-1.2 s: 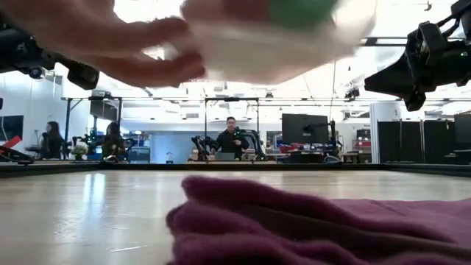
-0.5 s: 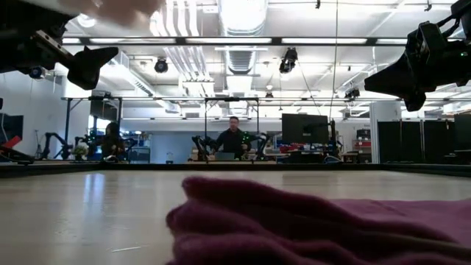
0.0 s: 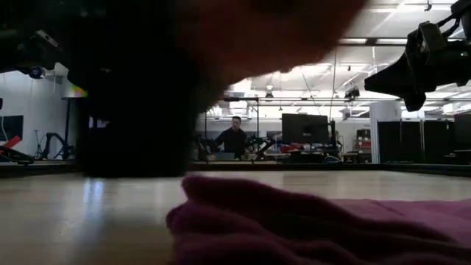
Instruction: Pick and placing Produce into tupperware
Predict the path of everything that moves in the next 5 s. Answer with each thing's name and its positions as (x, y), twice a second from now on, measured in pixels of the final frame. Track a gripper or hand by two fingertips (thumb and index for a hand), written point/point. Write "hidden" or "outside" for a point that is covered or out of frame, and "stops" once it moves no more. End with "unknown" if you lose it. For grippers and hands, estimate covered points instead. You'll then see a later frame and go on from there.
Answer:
clear plastic tupperware: hidden hidden hidden (197, 87) (224, 118) (284, 92) (365, 93) (386, 112) (389, 134) (393, 155) (393, 155)
red toy strawberry: hidden hidden hidden (193, 148) (171, 176) (157, 173) (152, 173) stops
red toy strawberry: hidden hidden hidden (208, 142) (184, 173) (177, 171) stops
green toy pea pod: hidden hidden hidden (210, 92) (223, 170) (213, 168) stops
green toy cucumber: hidden hidden hidden (165, 120) (219, 154) (219, 160) (217, 162) stops
red toy tomato: hidden hidden hidden (242, 117) (270, 166) (303, 165) (312, 165) stops
dark red toy cherry: hidden hidden hidden (150, 46) hidden (252, 174) (262, 175) (261, 175) (256, 175) (251, 174) (251, 174)
dark red toy cherry: hidden hidden hidden (209, 69) (276, 177) (301, 179) (305, 179) stops
small pink toy fruit: hidden hidden hidden hidden (175, 158) (144, 166) hidden hidden hidden hidden hidden
hand on the left: outside outside outside (145, 48)/(146, 82) (177, 55)/(154, 92) (169, 52)/(158, 89) (220, 44)/(182, 38) outside outside outside outside
hand on the right: (180, 37)/(200, 99) outside outside (283, 33)/(283, 63) (299, 101)/(279, 121) (332, 86)/(313, 116) (403, 28)/(411, 64) outside outside outside outside
robot's left gripper: (116, 54)/(83, 23) (116, 54)/(83, 23) (117, 65)/(86, 32) stops

